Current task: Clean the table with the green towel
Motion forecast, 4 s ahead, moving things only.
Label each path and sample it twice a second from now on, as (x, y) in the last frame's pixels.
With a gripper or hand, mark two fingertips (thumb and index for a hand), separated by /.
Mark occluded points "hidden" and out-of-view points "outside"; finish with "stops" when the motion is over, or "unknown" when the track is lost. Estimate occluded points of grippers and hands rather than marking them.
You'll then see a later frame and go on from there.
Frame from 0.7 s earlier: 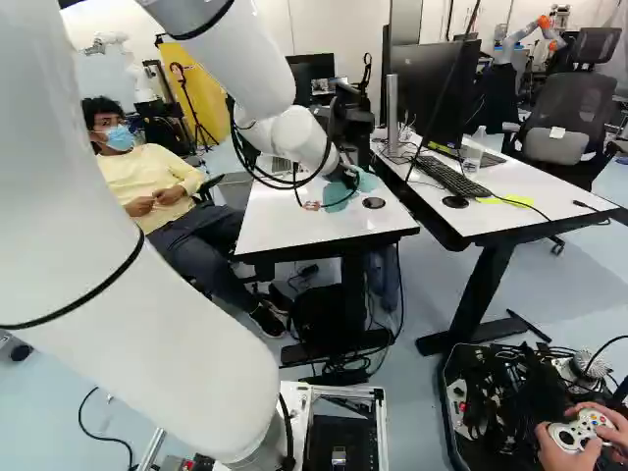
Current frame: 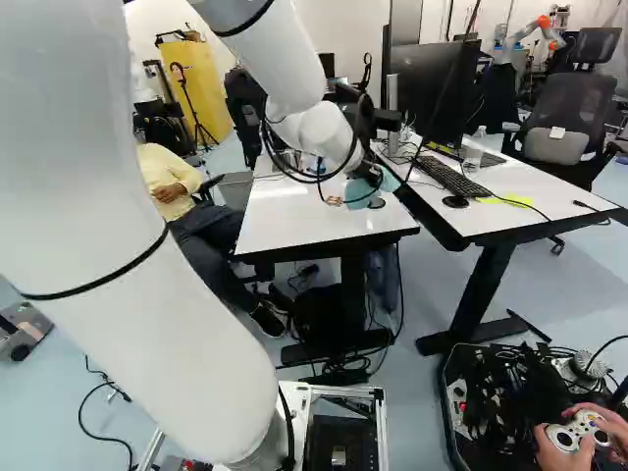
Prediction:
green towel: (370, 185) (371, 194) (373, 202) (374, 211) stops
robot gripper: (377, 186)/(382, 178) (384, 188)/(389, 179) (392, 190)/(397, 181) (399, 191)/(404, 183) (399, 191)/(403, 183) (386, 193)/(390, 184) (366, 197)/(369, 189) (344, 207)/(344, 199) (331, 215)/(329, 206)
operator's left hand: (590, 437)/(542, 424) (582, 433)/(541, 421) (575, 429)/(540, 417) (567, 426)/(539, 414) (557, 423)/(535, 419) (550, 423)/(533, 422) stops
operator's right hand: (596, 422)/(563, 413) (594, 421)/(563, 412) (593, 419)/(562, 411) (592, 418)/(561, 409) (585, 416)/(557, 410) (581, 419)/(554, 410) stops

